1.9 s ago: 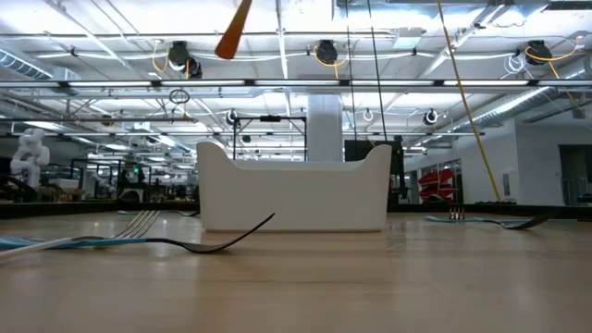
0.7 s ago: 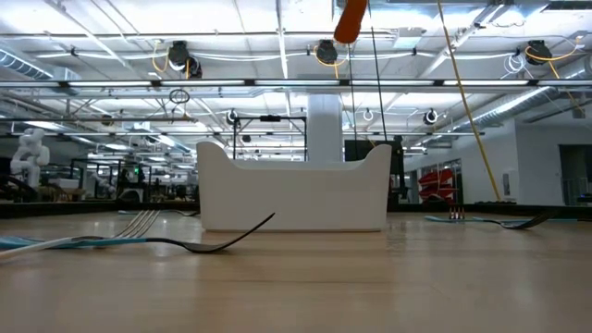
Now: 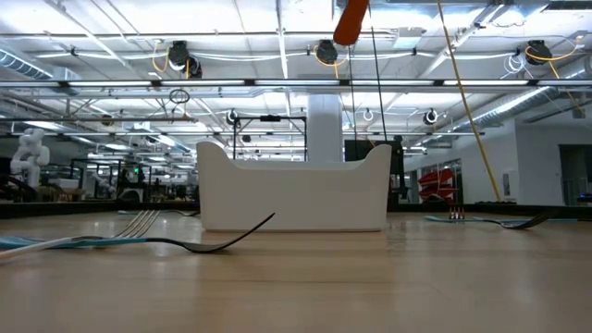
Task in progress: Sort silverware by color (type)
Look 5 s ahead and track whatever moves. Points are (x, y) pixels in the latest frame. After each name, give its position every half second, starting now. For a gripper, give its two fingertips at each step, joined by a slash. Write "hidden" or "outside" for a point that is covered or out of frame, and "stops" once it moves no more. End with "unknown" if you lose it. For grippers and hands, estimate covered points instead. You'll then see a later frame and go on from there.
orange-handled fork: (357, 2) (380, 2) hidden hidden hidden hidden hidden hidden hidden hidden hidden
robot's left gripper: outside outside outside outside outside outside outside outside outside outside (299, 20)/(299, 20)

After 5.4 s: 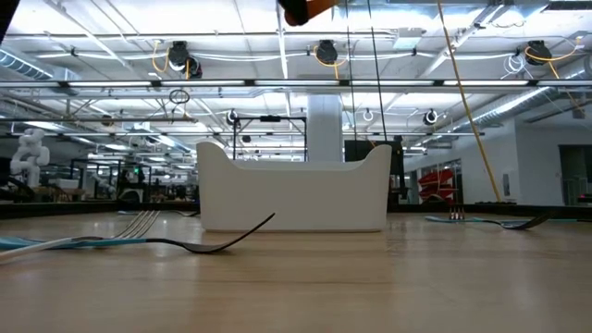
orange-handled fork: (340, 0) (298, 63) (253, 90) (263, 109) (273, 129) (283, 148) hidden hidden hidden hidden hidden
robot's left gripper: (298, 21)/(299, 21) (237, 87)/(237, 88) (186, 110)/(186, 111) (184, 138)/(184, 139) (222, 116)/(222, 116) (219, 151)/(219, 152) (221, 151)/(221, 152) (223, 146)/(224, 150) (247, 140)/(249, 144) (269, 169)/(274, 172) (268, 189)/(272, 194)

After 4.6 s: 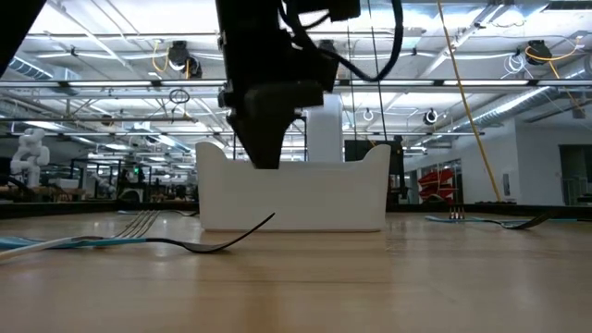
orange-handled fork: hidden hidden (280, 161) (275, 93) (273, 123) hidden hidden hidden hidden hidden hidden
robot's left gripper: (267, 177)/(271, 181) (267, 191)/(271, 197) (271, 166)/(271, 166) (269, 96)/(269, 96) (261, 139)/(262, 140) (270, 138)/(273, 146) (267, 125)/(271, 143) (209, 75)/(201, 90) (173, 70)/(167, 77) (160, 78)/(179, 72) (106, 78)/(144, 59)

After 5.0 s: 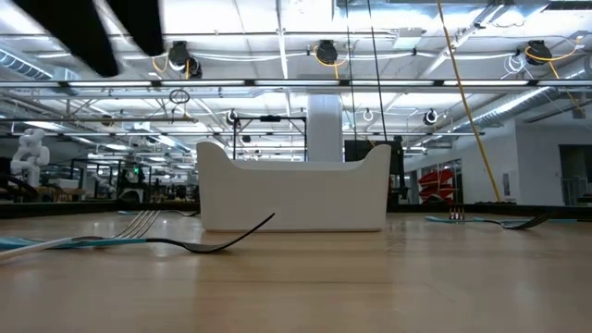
orange-handled fork: (56, 242) (56, 242) (56, 242) (56, 242) (57, 243) (68, 243) (74, 170) (225, 66) (276, 64) (302, 45) (279, 45)
robot's left gripper: (106, 78)/(144, 59) (22, 144)/(65, 138) outside/(15, 226) (25, 215)/(59, 228) (33, 247)/(66, 262) (62, 265)/(64, 266) (88, 165)/(88, 165) (245, 65)/(245, 65) (280, 70)/(280, 70) (300, 27)/(300, 27) (253, 14)/(253, 14)

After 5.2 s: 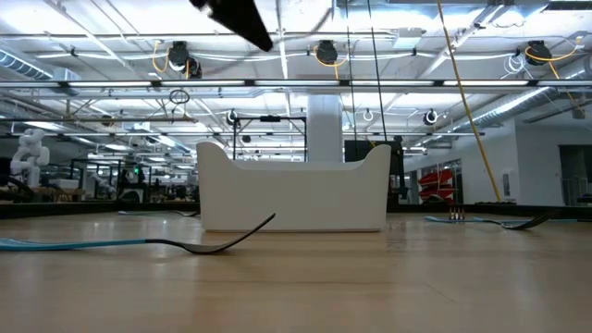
orange-handled fork: (270, 45) (289, 72) (309, 99) (309, 125) (300, 129) (279, 138) (282, 138) (281, 139) hidden hidden hidden
robot's left gripper: (274, 51)/(274, 51) (315, 83)/(315, 83) (316, 100)/(316, 100) (312, 128)/(312, 128) (307, 119)/(307, 119) (279, 140)/(279, 140) (284, 141)/(284, 141) (282, 142)/(282, 142) (279, 142)/(284, 140) (287, 137)/(293, 136) (287, 139)/(291, 139)
robot's right gripper: outside outside outside outside outside outside outside outside outside (432, 15)/(436, 18) (400, 85)/(401, 83)

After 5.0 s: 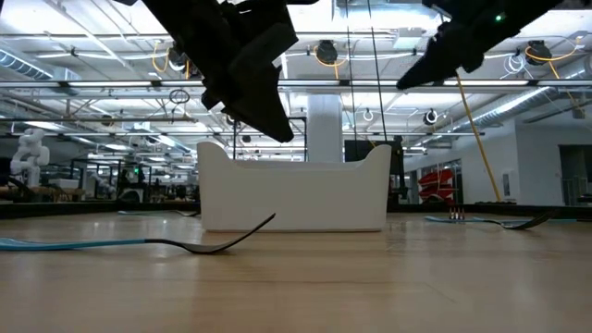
orange-handled fork: (456, 215) (456, 215) (456, 215) (457, 215) (459, 207) (454, 171) (448, 134) (440, 80) (429, 29) (412, 10) (408, 0)
robot's left gripper: (287, 139)/(291, 139) (287, 140)/(290, 140) (284, 141)/(287, 142) (284, 141)/(287, 142) (285, 140)/(288, 140) (294, 134)/(297, 133) (303, 124)/(307, 123) (312, 101)/(316, 99) (322, 49)/(338, 38) (334, 12)/outside outside
robot's right gripper: (400, 85)/(401, 83) (454, 156)/(446, 151) (473, 197)/(460, 192) (467, 211)/(452, 207) (465, 217)/(464, 216) (458, 193)/(457, 193) (441, 136)/(441, 136) (437, 52)/(437, 52) (418, 2)/(418, 2) outside outside

